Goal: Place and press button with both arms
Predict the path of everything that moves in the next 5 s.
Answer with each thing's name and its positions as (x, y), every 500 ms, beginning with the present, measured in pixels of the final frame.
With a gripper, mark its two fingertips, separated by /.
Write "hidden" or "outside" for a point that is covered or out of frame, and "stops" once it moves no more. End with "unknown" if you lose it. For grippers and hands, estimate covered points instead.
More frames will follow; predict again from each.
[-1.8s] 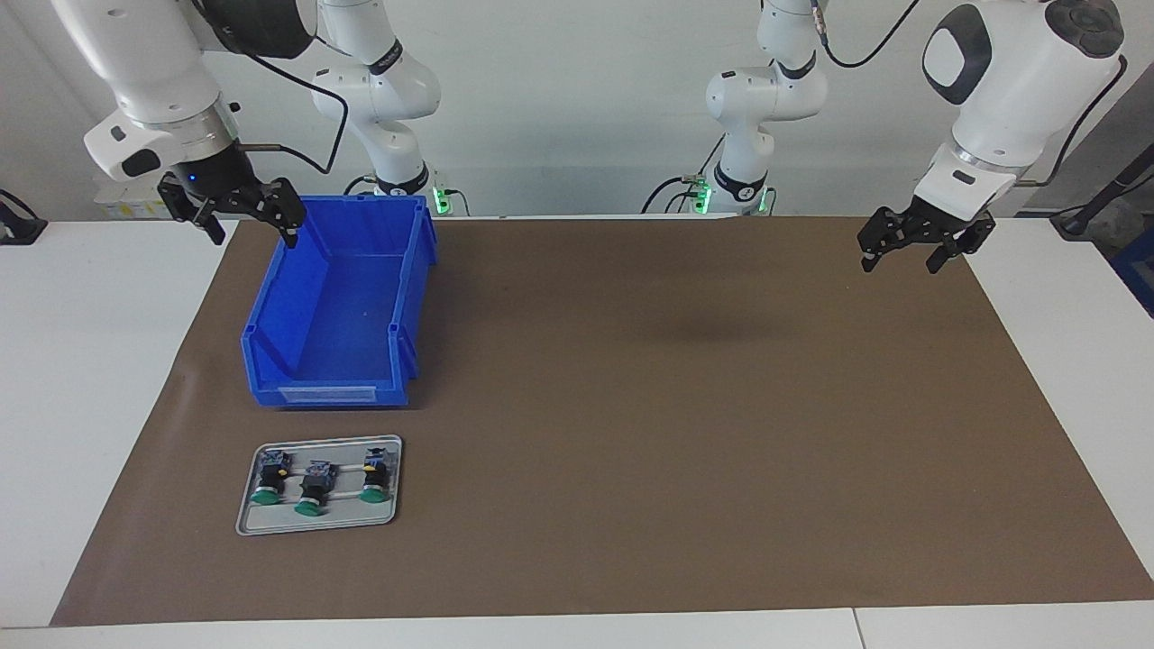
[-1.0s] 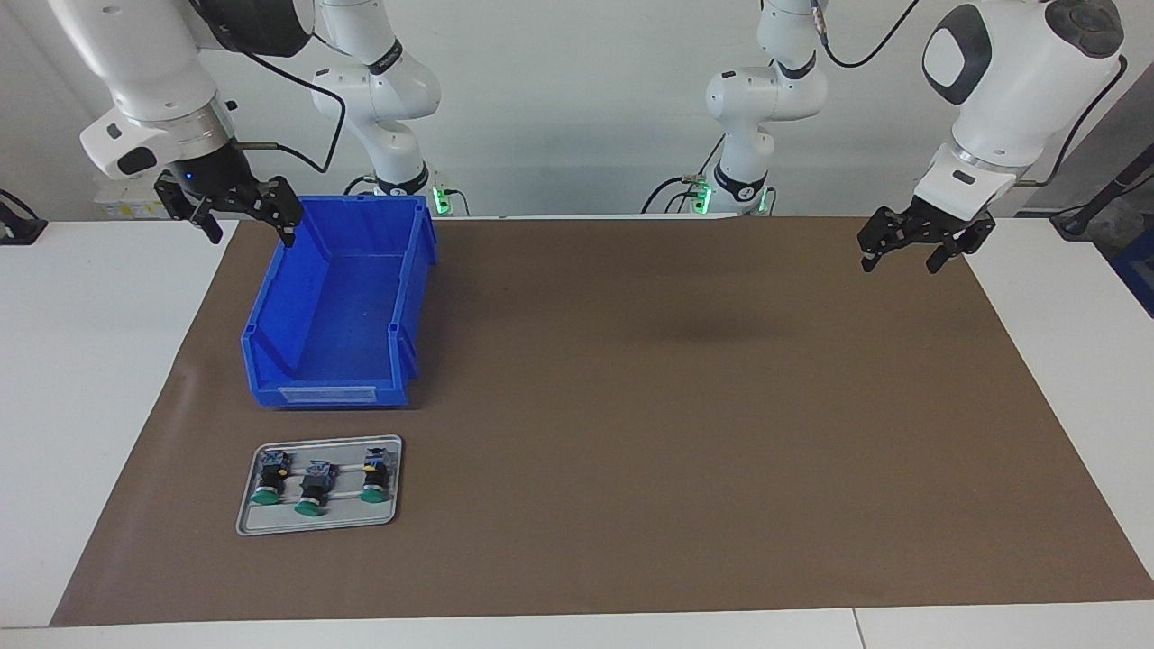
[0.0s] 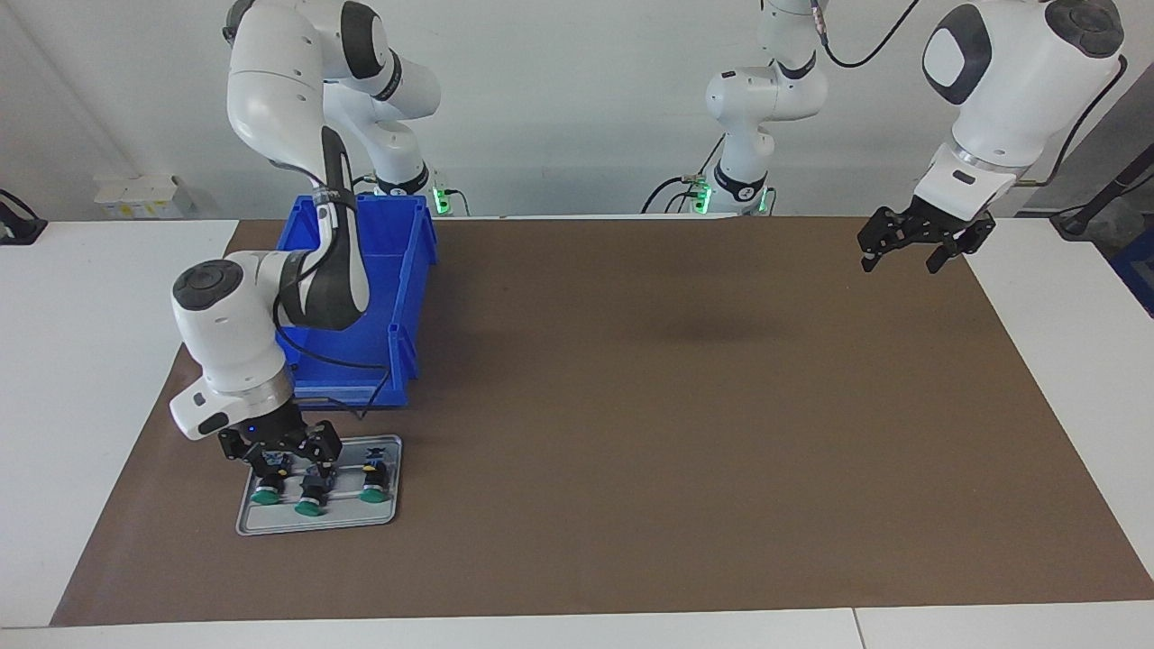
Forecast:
green-capped push button: (316, 487) (316, 487) (314, 487) (306, 490) (294, 469) (376, 410) (528, 369) (610, 357) (635, 357) stops
robot's left gripper: (872, 266)/(933, 266) (872, 266)/(933, 266) (872, 266)/(933, 266) (872, 266)/(933, 266) (872, 266)/(933, 266) (872, 266)/(933, 266) (872, 266)/(933, 266) (872, 266)/(933, 266) (861, 266)/(922, 267) (817, 273)/(881, 280) (755, 273)/(816, 296)
robot's right gripper: (264, 471)/(323, 473) (282, 484)/(335, 487) (291, 482)/(337, 485) (302, 488)/(325, 490) (285, 458)/(306, 468) (376, 395)/(386, 414) (556, 351)/(560, 370) (634, 356)/(638, 372) (640, 349)/(644, 365) (638, 335)/(646, 364) (622, 329)/(639, 365)

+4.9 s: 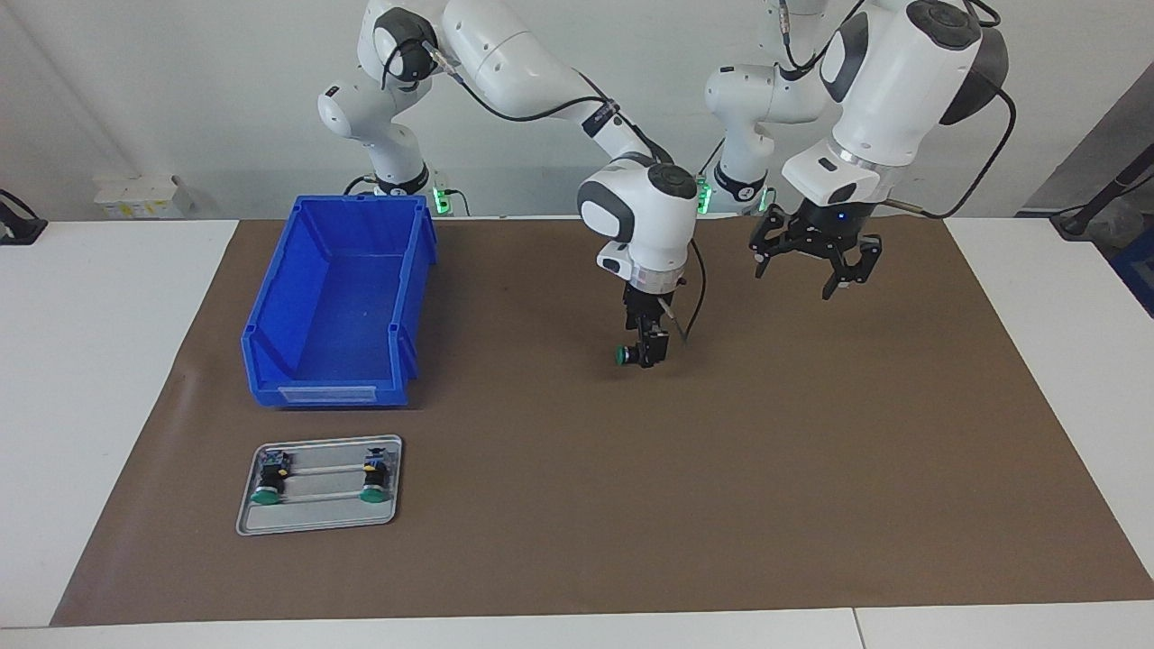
robot's left gripper: (765, 274)/(827, 293) (726, 289)/(776, 324) (642, 323)/(671, 364) (628, 333)/(646, 376) (631, 325)/(646, 367) (626, 330)/(639, 369) (617, 336)/(630, 374) (617, 341)/(628, 375) (617, 349)/(625, 372) stops
robot's right gripper: (631, 331)/(646, 366) (523, 307)/(554, 342) (364, 298)/(411, 323) (265, 277)/(320, 295) (209, 256)/(265, 269) (231, 253)/(293, 262) (219, 254)/(284, 260) stops

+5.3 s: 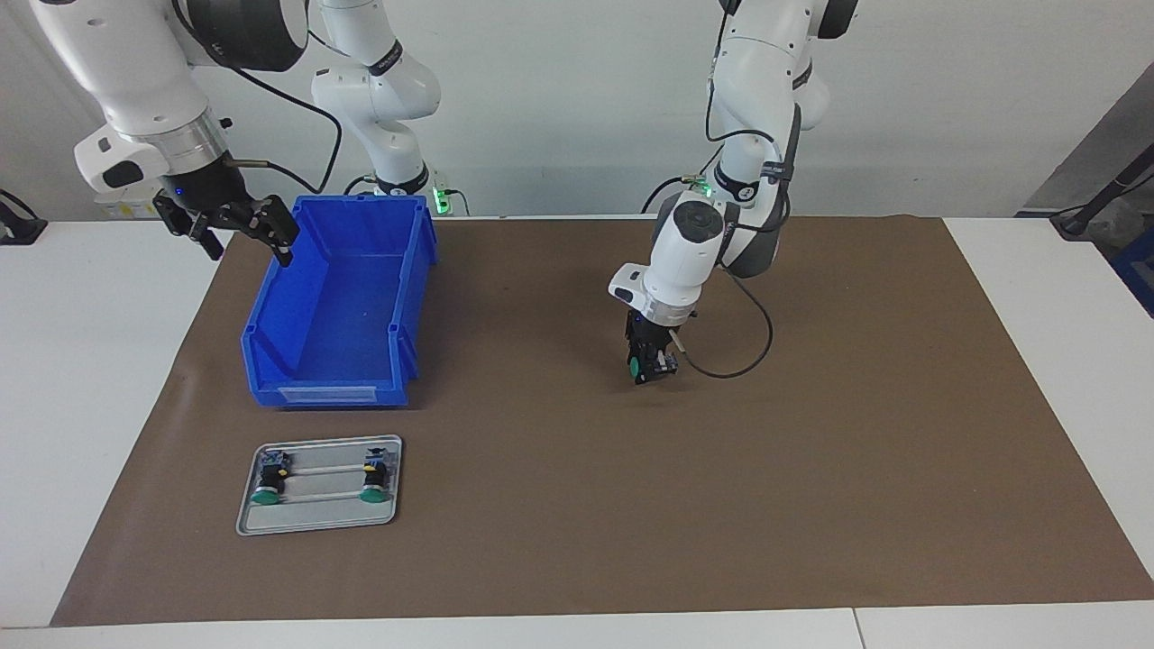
green-capped push button: (651, 364) (663, 370) (697, 359) (709, 353) (693, 335) (678, 337) (653, 342) (638, 343) (634, 338) (630, 327) (633, 328)
robot's left gripper: (632, 365)/(640, 382) (649, 368)/(661, 387) (677, 354)/(690, 376) (694, 342)/(705, 365) (675, 323)/(685, 345) (659, 331)/(668, 352) (637, 340)/(647, 360) (621, 334)/(630, 354) (617, 325)/(626, 345) stops

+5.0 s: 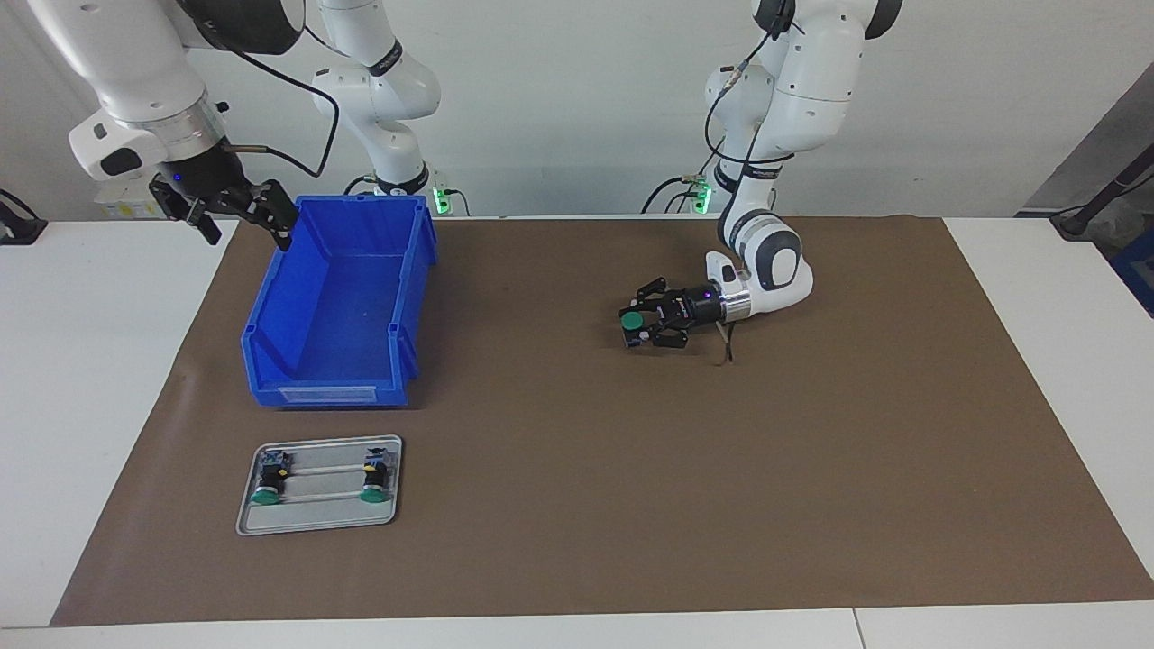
robot's left gripper: (621, 317)/(627, 336) (621, 317)/(628, 336) (622, 313)/(632, 341) (623, 309)/(636, 345) (625, 310)/(638, 352) (649, 296)/(658, 347) (683, 264)/(701, 317) (751, 252)/(794, 289) (801, 246)/(863, 260) (847, 226)/(908, 224) (850, 227)/(911, 222)

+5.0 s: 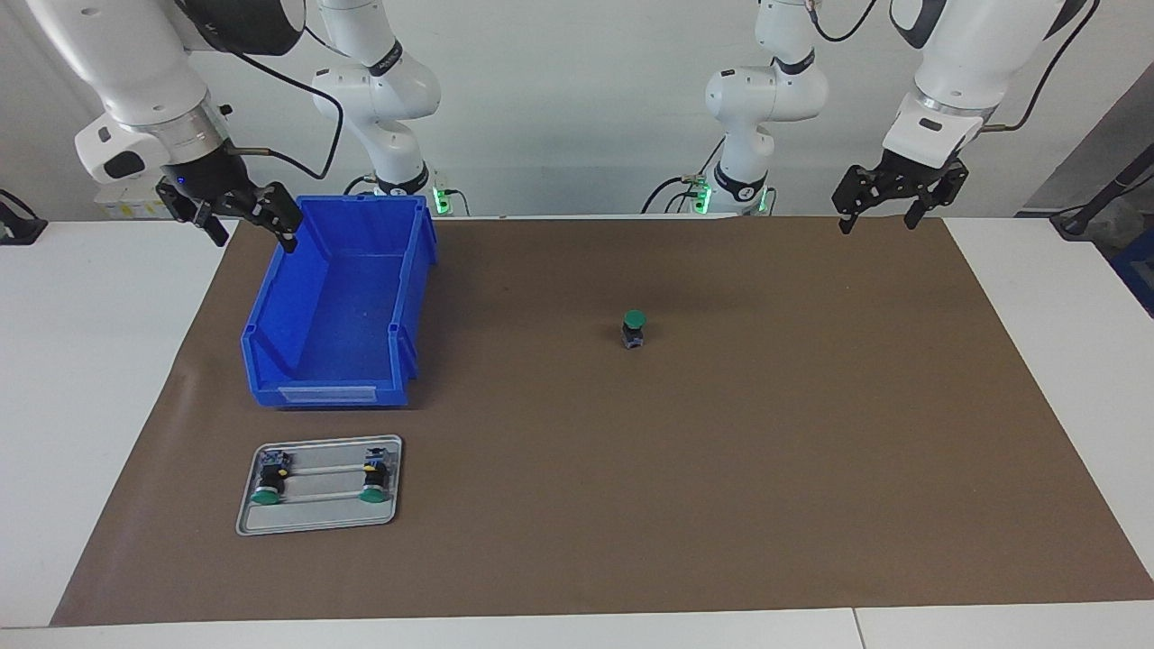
robot's left gripper: (850, 227)/(911, 222) (848, 231)/(910, 226) (829, 234)/(890, 235) (805, 235)/(852, 239) (724, 275)/(731, 275) (669, 335)/(674, 336) (649, 329)/(651, 329) (642, 327)/(643, 327) (642, 331)/(643, 331) (641, 333)/(643, 333) (641, 324)/(647, 325)

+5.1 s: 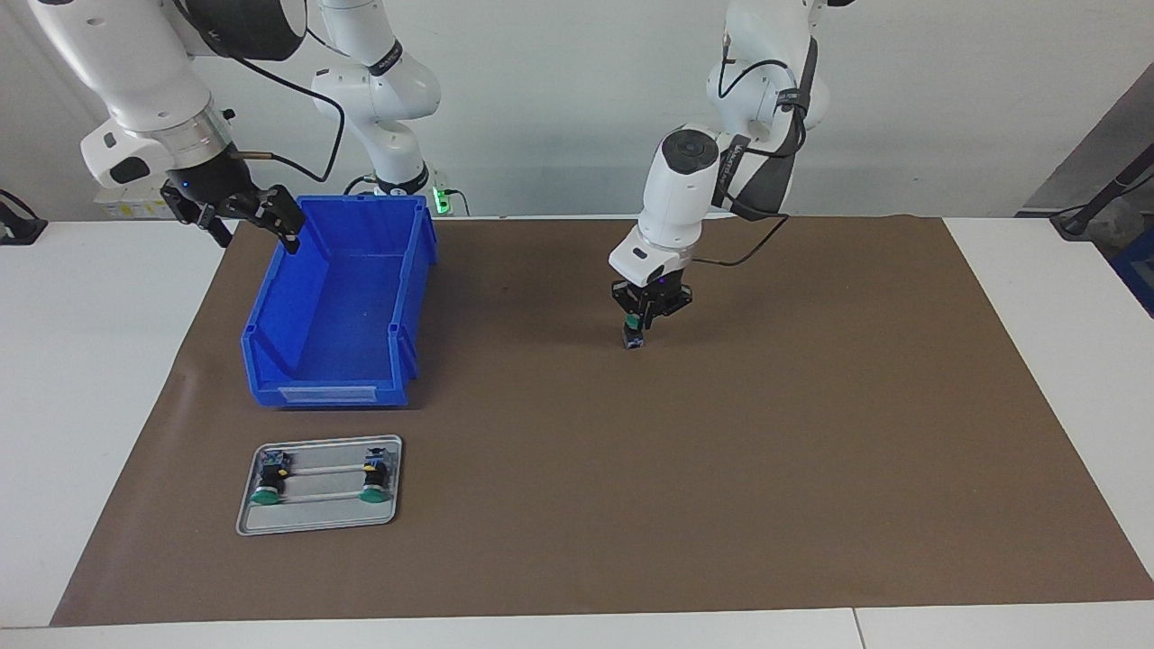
green-capped push button: (633, 328) (633, 328) (633, 328) (633, 328) (633, 328) (633, 328) (633, 328) (633, 328) (638, 330) (622, 333) (536, 317)
robot's left gripper: (647, 320)/(655, 320) (780, 315)/(789, 315) (865, 284)/(888, 285) (849, 264)/(911, 269) stops
robot's right gripper: (229, 242)/(292, 248) (238, 258)/(303, 263) (399, 300)/(461, 298) (586, 324)/(641, 321) (620, 325)/(670, 317) (619, 342)/(663, 333) (614, 328)/(655, 320) (617, 330)/(657, 322) (628, 334)/(643, 330) (610, 333)/(627, 330) (496, 320)/(516, 320)

